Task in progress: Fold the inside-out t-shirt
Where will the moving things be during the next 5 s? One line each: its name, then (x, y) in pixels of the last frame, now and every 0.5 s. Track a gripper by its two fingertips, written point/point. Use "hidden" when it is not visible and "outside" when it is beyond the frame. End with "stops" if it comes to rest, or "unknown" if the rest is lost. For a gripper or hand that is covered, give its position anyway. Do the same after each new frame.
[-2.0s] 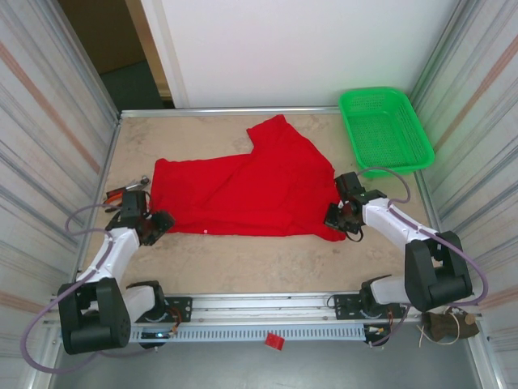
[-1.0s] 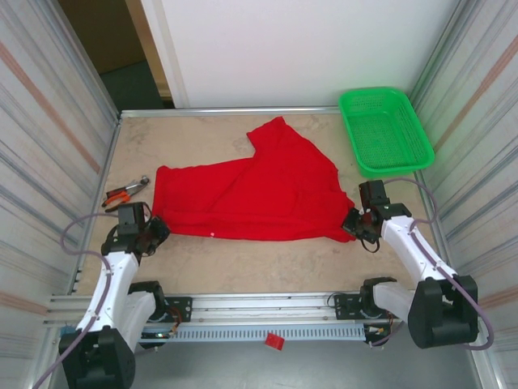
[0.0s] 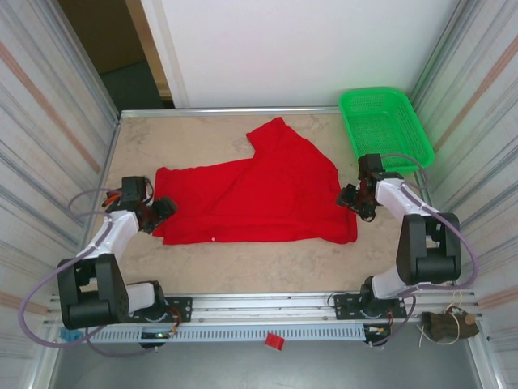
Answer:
red t-shirt: (259, 194) (259, 194) (259, 194) (259, 194) (259, 194) (259, 194) (259, 194) (259, 196) (259, 197) (260, 199) (257, 206)
robot's left gripper: (159, 220)/(173, 209) (157, 197)/(172, 187) (153, 172)/(170, 161) (158, 171)/(175, 161) (160, 175)/(177, 165) (160, 175)/(177, 165) (157, 175)/(174, 165) (166, 166)/(169, 165) (167, 164)/(167, 164) (165, 173)/(165, 173) (159, 186)/(159, 186)
robot's right gripper: (340, 204)/(354, 211) (343, 211)/(356, 218) (340, 164)/(354, 171) (308, 109)/(324, 116) (295, 116)/(312, 123) (279, 121)/(294, 127) (282, 126)/(284, 127) (286, 128)/(286, 128) (293, 108)/(293, 108) (301, 125)/(301, 125) (310, 164)/(310, 164)

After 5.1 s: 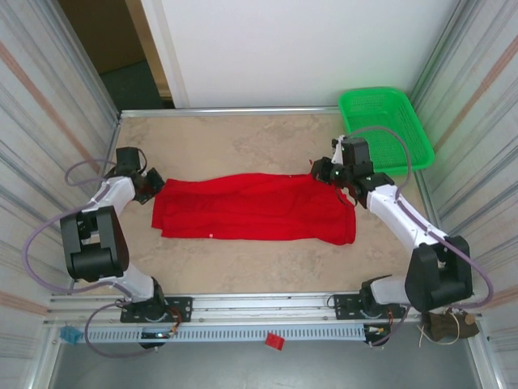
red t-shirt: (256, 207) (256, 211) (256, 211) (256, 211) (256, 211) (256, 211) (256, 211) (261, 208) (269, 205) stops
robot's left gripper: (159, 187)/(159, 187) (158, 198)/(158, 198) (154, 201)/(162, 193) (167, 202)/(178, 194) (170, 203)/(181, 195) (172, 200)/(184, 192) (173, 198)/(185, 190) (173, 198)/(185, 190) (166, 197)/(179, 189) (163, 209)/(178, 200) (171, 203)/(171, 203)
robot's right gripper: (313, 168)/(313, 168) (326, 195)/(327, 195) (321, 193)/(336, 199) (318, 207)/(331, 211) (317, 211)/(332, 216) (322, 213)/(336, 217) (328, 216)/(328, 216) (339, 158)/(339, 158) (334, 165)/(334, 165) stops

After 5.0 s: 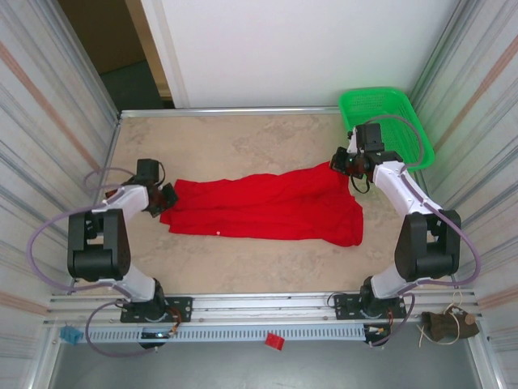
robot's left gripper: (171, 203)/(171, 203) (168, 161)/(168, 161) (170, 177)/(170, 177) (160, 194)/(168, 186) (169, 190)/(179, 182) (174, 195)/(184, 187) (174, 195)/(184, 187) (174, 195)/(184, 186) (173, 189)/(184, 180) (174, 190)/(184, 181) (182, 191)/(193, 182)
robot's right gripper: (333, 163)/(333, 163) (338, 145)/(338, 145) (340, 168)/(340, 168) (337, 191)/(347, 196) (309, 165)/(321, 168) (303, 177)/(307, 177) (305, 175)/(305, 175) (301, 217)/(314, 218) (330, 196)/(343, 202) (340, 217)/(340, 217) (343, 169)/(354, 174)

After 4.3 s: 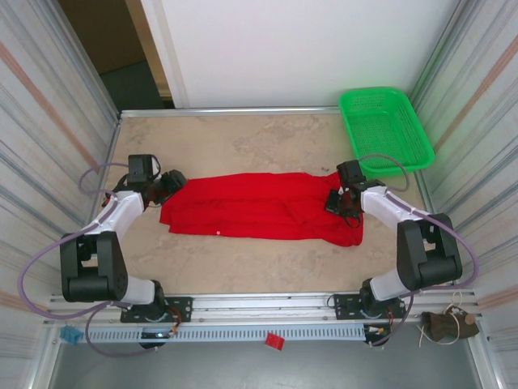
red t-shirt: (265, 207) (265, 207) (265, 207) (267, 200) (266, 196) (265, 197) (266, 200) (266, 203) stops
robot's left gripper: (173, 190)/(184, 181) (179, 190)/(189, 181) (188, 195)/(199, 186) (188, 207)/(199, 198) (186, 207)/(197, 199) (189, 219)/(200, 210) (172, 221)/(184, 211) (179, 217)/(191, 208) stops
robot's right gripper: (332, 209)/(333, 209) (350, 197)/(360, 202) (338, 175)/(348, 179) (346, 160)/(346, 160) (333, 164)/(345, 170) (329, 210)/(338, 215) (343, 212)/(354, 220) (330, 205)/(342, 211) (350, 205)/(350, 205) (336, 210)/(346, 215) (339, 214)/(339, 214)

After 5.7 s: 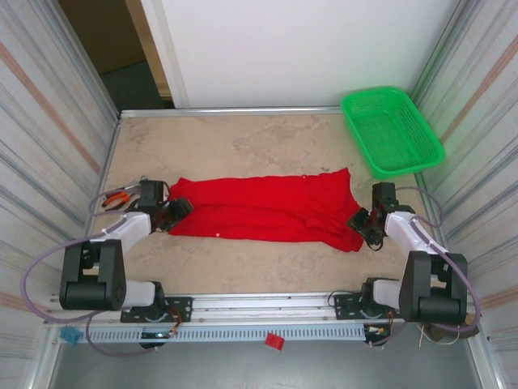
red t-shirt: (265, 208) (265, 208) (268, 208) (271, 208) (272, 209) (266, 210) (260, 211) (252, 211) (246, 209) (246, 207) (245, 205)
robot's left gripper: (178, 218)/(190, 209) (198, 187)/(211, 181) (210, 199)/(224, 193) (190, 189)/(204, 183) (200, 207)/(214, 203) (215, 206)/(230, 202) (198, 187)/(212, 180) (188, 183)/(200, 175) (188, 179)/(207, 167) (215, 177)/(236, 173) (224, 169)/(225, 169)
robot's right gripper: (351, 226)/(361, 234) (347, 198)/(366, 212) (333, 196)/(348, 206) (339, 203)/(339, 203) (355, 192)/(356, 192) (336, 175)/(336, 175) (289, 177)/(289, 177) (220, 191)/(234, 192) (241, 187)/(261, 187) (237, 230)/(252, 227) (237, 230)/(237, 230)

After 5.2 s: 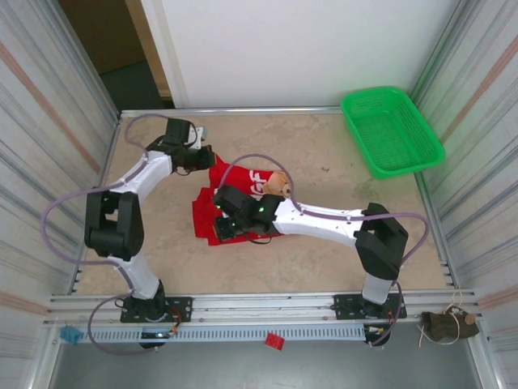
red t-shirt: (244, 204) (238, 211) (244, 210) (250, 210) (256, 210) (258, 210) stops
robot's left gripper: (214, 161)/(214, 161) (180, 179)/(193, 172) (214, 212)/(231, 206) (210, 207)/(227, 199) (218, 142)/(240, 138) (219, 210)/(239, 200) (222, 174)/(241, 167) (213, 156)/(233, 152) (221, 179)/(241, 177) (228, 184)/(248, 183) (224, 182)/(244, 180)
robot's right gripper: (219, 231)/(220, 231) (221, 236)/(236, 232) (270, 203)/(287, 205) (287, 224)/(287, 224) (281, 213)/(296, 217) (287, 219)/(294, 221) (289, 224)/(300, 227) (299, 175)/(318, 183) (287, 187)/(306, 193) (282, 185)/(302, 191) (287, 180)/(307, 186)

